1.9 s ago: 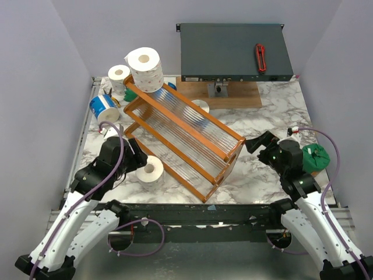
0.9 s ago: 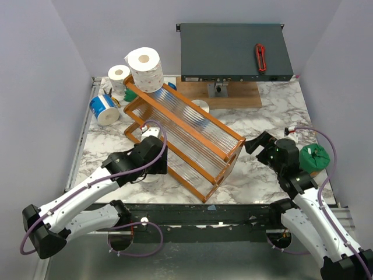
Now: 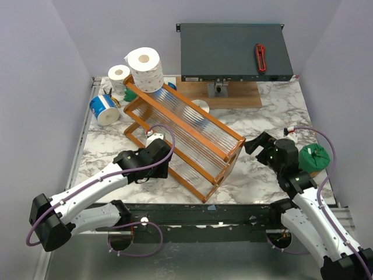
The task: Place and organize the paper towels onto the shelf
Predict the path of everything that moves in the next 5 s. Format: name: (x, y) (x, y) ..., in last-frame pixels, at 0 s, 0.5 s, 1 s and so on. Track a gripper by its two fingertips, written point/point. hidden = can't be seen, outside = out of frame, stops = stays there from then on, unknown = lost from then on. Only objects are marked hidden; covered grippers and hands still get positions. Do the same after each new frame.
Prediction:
white patterned paper towel roll: (150, 173) (150, 173) (142, 161) (146, 135) (158, 100) (169, 85) (169, 83) (171, 85) stops
robot's left gripper: (151, 170)/(164, 172) (155, 172)/(161, 173) (147, 161)/(153, 161) (134, 136)/(141, 137) (153, 102)/(161, 104) (169, 88)/(177, 90) (169, 87)/(177, 89) (170, 87)/(177, 89) (169, 89)/(177, 90) (166, 86)/(181, 89) (166, 83)/(183, 86)
robot's right gripper: (246, 143)/(261, 152) (246, 144)/(261, 153) (246, 144)/(261, 153) (247, 139)/(262, 148) (248, 135)/(263, 144) stops

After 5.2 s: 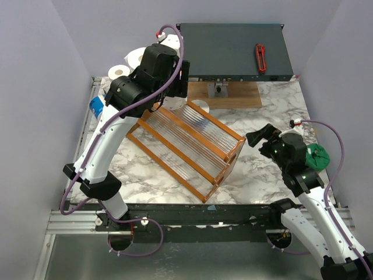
robot's left gripper: (168, 82)/(185, 85) (164, 80)/(185, 83) (149, 83)/(173, 84) (118, 115)/(142, 111) (120, 151)/(140, 144) (131, 163)/(148, 156) (134, 162)/(151, 156) (137, 162)/(154, 156) stops
robot's right gripper: (248, 134)/(264, 143) (248, 134)/(263, 143) (256, 117)/(272, 127) (231, 101)/(246, 101) (196, 114)/(212, 104) (182, 107)/(198, 96) (171, 105)/(188, 94) (169, 105)/(185, 94) (166, 102)/(181, 92) (165, 101)/(181, 92) (202, 99)/(221, 93)

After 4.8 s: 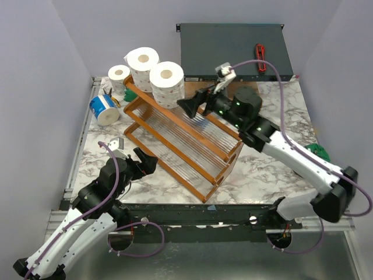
robot's left gripper: (139, 163)/(156, 158) (139, 161)/(157, 156) (142, 160)/(160, 153) (149, 162)/(165, 157) (149, 164)/(165, 160) (152, 167)/(168, 164) (155, 168)/(169, 165) (159, 171)/(172, 167) stops
robot's right gripper: (178, 101)/(195, 92) (228, 114)/(248, 116) (259, 124)/(279, 136) (275, 122)/(292, 137) (297, 128)/(313, 146) (300, 139)/(316, 156) (299, 142)/(315, 158) (299, 140)/(315, 155) (298, 141)/(314, 155) (297, 143)/(313, 157) (300, 149)/(306, 155)

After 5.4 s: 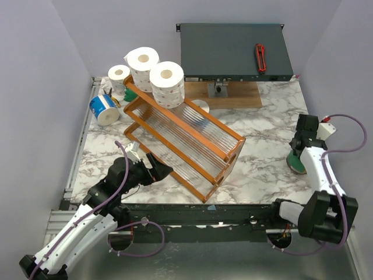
green wrapped paper towel roll: (304, 156) (302, 135) (300, 113) (294, 93) (229, 94) (168, 97) (168, 140) (167, 182) (175, 183) (180, 179) (182, 178)
robot's left gripper: (158, 173)/(172, 169) (156, 172)/(170, 168) (151, 167)/(166, 163) (144, 169)/(160, 165) (142, 169)/(159, 164) (134, 170)/(151, 162) (115, 172)/(130, 159) (113, 171)/(127, 158) (121, 171)/(135, 159) (128, 173)/(141, 161) (131, 173)/(144, 161)
robot's right gripper: (299, 147)/(304, 152) (299, 140)/(304, 145) (311, 109)/(316, 115) (292, 80)/(297, 84) (256, 57)/(260, 58) (164, 104)/(168, 99) (158, 162)/(162, 155) (161, 191)/(165, 184) (167, 197)/(171, 190) (169, 186)/(174, 181) (173, 184)/(178, 179)

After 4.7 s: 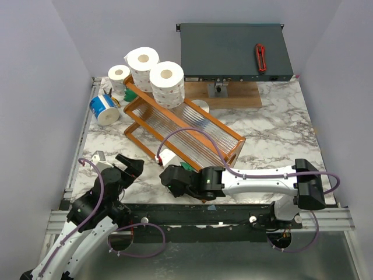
green wrapped paper towel roll: (181, 178) (183, 179) (184, 179) (177, 184) (158, 199) (161, 193) (161, 193) (161, 194) (164, 193) (169, 190) (172, 188)
robot's left gripper: (129, 173)/(142, 161) (132, 172)/(146, 160) (136, 173)/(149, 161) (137, 173)/(151, 162) (140, 172)/(154, 162) (137, 177)/(151, 167) (139, 193)/(151, 182) (148, 200)/(160, 189) (152, 199)/(163, 189) (155, 193)/(168, 184) (158, 189)/(171, 180)
robot's right gripper: (170, 185)/(175, 180) (173, 183)/(180, 178) (172, 183)/(183, 174) (164, 185)/(178, 172) (165, 185)/(179, 172) (165, 187)/(177, 173) (161, 193)/(172, 179) (160, 197)/(170, 184) (163, 195)/(174, 181) (188, 170)/(201, 156) (203, 163)/(220, 153)

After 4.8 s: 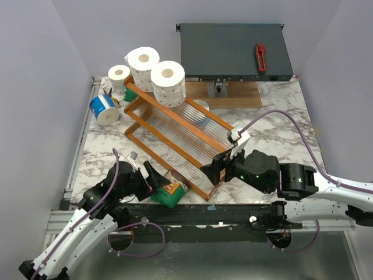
green wrapped paper towel roll: (171, 189) (176, 185) (180, 185) (180, 186) (181, 187) (182, 187) (184, 187) (183, 186) (180, 184) (172, 171) (171, 163)
robot's left gripper: (156, 191)/(169, 182) (161, 186)/(174, 177) (164, 181)/(178, 173) (153, 180)/(167, 173) (162, 196)/(175, 191) (168, 194)/(178, 190) (171, 190)/(180, 186) (174, 188)/(178, 186) (173, 186)/(176, 186) (166, 173)/(169, 173) (167, 161)/(171, 162)
robot's right gripper: (201, 166)/(217, 155) (211, 158)/(230, 150) (208, 162)/(227, 153) (182, 186)/(195, 173) (176, 196)/(186, 184) (177, 197)/(187, 186) (177, 197)/(186, 187) (176, 201)/(186, 188) (176, 194)/(184, 178) (190, 176)/(200, 161) (199, 169)/(211, 155)

